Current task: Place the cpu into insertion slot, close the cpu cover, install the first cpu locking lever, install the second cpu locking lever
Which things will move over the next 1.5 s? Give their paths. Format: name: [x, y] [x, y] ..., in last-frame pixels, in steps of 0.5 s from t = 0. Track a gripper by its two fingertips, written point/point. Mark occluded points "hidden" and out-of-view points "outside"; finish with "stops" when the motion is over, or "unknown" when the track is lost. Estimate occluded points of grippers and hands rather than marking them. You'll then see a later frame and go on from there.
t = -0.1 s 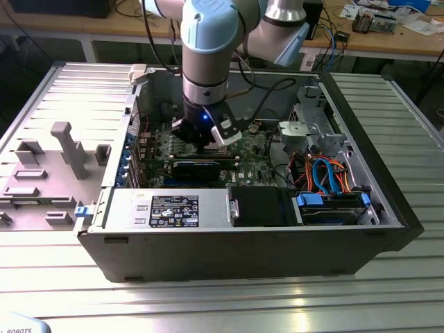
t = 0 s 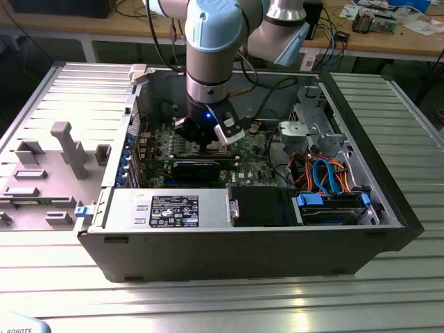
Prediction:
gripper: [204, 153]/[204, 153] [208, 148]/[208, 148] [208, 144]/[208, 144] [208, 141]/[208, 141]

